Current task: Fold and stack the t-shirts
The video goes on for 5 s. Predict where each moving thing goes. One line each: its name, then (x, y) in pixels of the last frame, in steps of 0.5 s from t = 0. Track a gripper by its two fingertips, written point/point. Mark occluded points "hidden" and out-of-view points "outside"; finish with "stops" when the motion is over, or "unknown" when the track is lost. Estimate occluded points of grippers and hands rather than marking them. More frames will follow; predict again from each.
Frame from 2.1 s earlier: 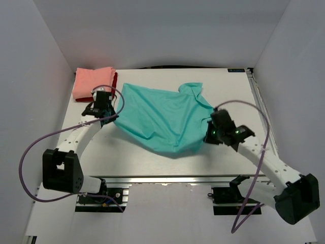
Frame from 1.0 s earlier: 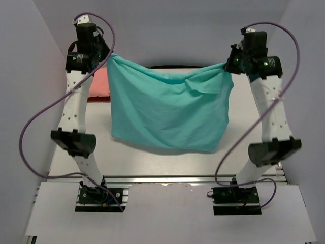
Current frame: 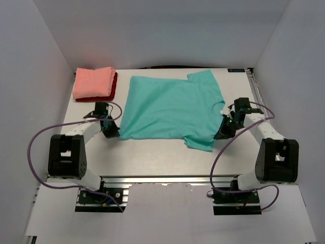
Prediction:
robot's right gripper: (215, 137)/(215, 137) (214, 130)/(222, 134) (219, 128)/(226, 131) (211, 148)/(217, 151) (212, 146)/(218, 149) (209, 147)/(216, 150) (211, 148)/(215, 150) (210, 149)/(210, 149) (206, 157)/(206, 157) (200, 158)/(210, 162) (206, 160)/(206, 160)

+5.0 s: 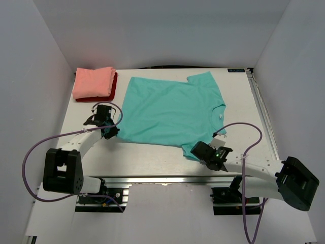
teal t-shirt: (174, 114) (174, 115) (174, 115) (174, 115) (175, 108) (178, 96) (179, 100) (149, 121) (164, 110) (187, 47) (175, 90)
robot's left gripper: (115, 134)/(115, 134) (101, 136)/(114, 130) (108, 144)/(118, 139) (111, 143)/(120, 138) (116, 140)/(116, 140) (97, 59)/(97, 59) (71, 45)/(71, 45) (90, 60)/(90, 60) (117, 65)/(117, 65) (100, 28)/(100, 28) (120, 103)/(120, 103)
robot's right gripper: (206, 160)/(206, 160) (209, 162)/(209, 162) (210, 163)/(210, 163) (209, 163)/(209, 163) (209, 160)/(209, 160) (237, 84)/(237, 84) (266, 63)/(266, 63) (213, 62)/(213, 62) (209, 55)/(209, 55) (250, 13)/(250, 13) (218, 102)/(218, 102)

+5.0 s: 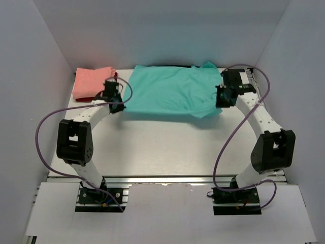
teal t-shirt: (175, 89) (175, 98) (176, 107) (179, 114) (176, 117) (175, 119) stops
robot's left gripper: (121, 109)/(121, 109) (121, 127)/(121, 127) (121, 135)/(121, 135) (122, 135)/(122, 135) (118, 144)/(118, 144) (118, 148)/(118, 148) (118, 149)/(118, 149) (108, 148)/(116, 143) (109, 153)/(116, 148) stops
robot's right gripper: (218, 106)/(218, 106) (220, 128)/(220, 128) (220, 149)/(220, 149) (217, 163)/(217, 163) (218, 163)/(218, 163) (217, 162)/(217, 162) (215, 163)/(220, 164) (215, 161)/(225, 164) (215, 164)/(224, 167) (213, 164)/(221, 167) (212, 164)/(220, 168)

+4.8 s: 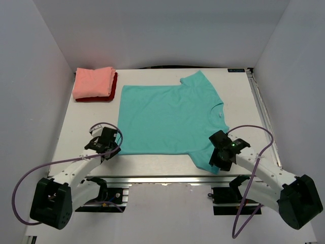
teal t-shirt: (174, 120) (174, 121) (174, 121) (174, 121) (173, 120) (172, 117) (171, 114) (170, 112) (170, 110) stops
robot's left gripper: (111, 154)/(117, 149) (111, 155)/(117, 150) (111, 154)/(116, 151) (114, 152)/(114, 152) (113, 148)/(113, 148) (113, 136)/(113, 136) (113, 129)/(113, 129) (113, 124)/(113, 124) (111, 121)/(111, 121) (113, 115)/(113, 115) (112, 117)/(112, 117)
robot's right gripper: (212, 165)/(221, 168) (212, 166)/(221, 170) (213, 167)/(219, 170) (215, 169)/(215, 169) (214, 161)/(214, 161) (213, 146)/(213, 146) (214, 134)/(214, 134) (213, 123)/(213, 123) (211, 117)/(211, 117) (209, 114)/(209, 114) (208, 112)/(208, 112)

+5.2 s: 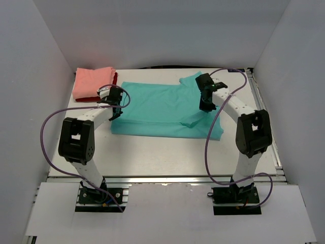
teal t-shirt: (170, 108) (170, 108) (170, 108) (170, 108) (170, 108) (169, 108) (171, 117) (172, 124) (175, 128) stops
robot's left gripper: (112, 116)/(112, 116) (112, 117)/(112, 117) (106, 114)/(117, 107) (109, 122)/(117, 118) (116, 127)/(122, 123) (116, 128)/(121, 125) (116, 139)/(122, 135) (115, 149)/(121, 146) (114, 149)/(121, 144) (115, 104)/(123, 100) (116, 95)/(127, 92)
robot's right gripper: (207, 110)/(207, 110) (206, 108)/(206, 108) (202, 101)/(216, 103) (203, 111)/(210, 111) (199, 123)/(205, 124) (197, 123)/(205, 124) (200, 129)/(208, 131) (203, 138)/(212, 140) (205, 144)/(215, 146) (203, 95)/(218, 96) (199, 85)/(212, 85)

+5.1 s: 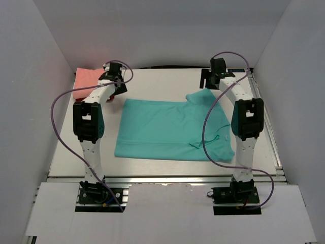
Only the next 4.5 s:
robot's left gripper: (111, 95)/(122, 92) (119, 99)/(129, 95) (123, 99)/(130, 96) (123, 101)/(130, 98) (125, 102)/(130, 100) (127, 103)/(127, 103) stops
robot's right gripper: (202, 86)/(215, 87) (202, 87)/(215, 88) (202, 87)/(214, 88) (202, 87)/(215, 88) (202, 87)/(215, 88) (202, 88)/(215, 89) (202, 86)/(215, 88) (202, 89)/(213, 90) (205, 88)/(210, 89) (207, 88)/(207, 88)

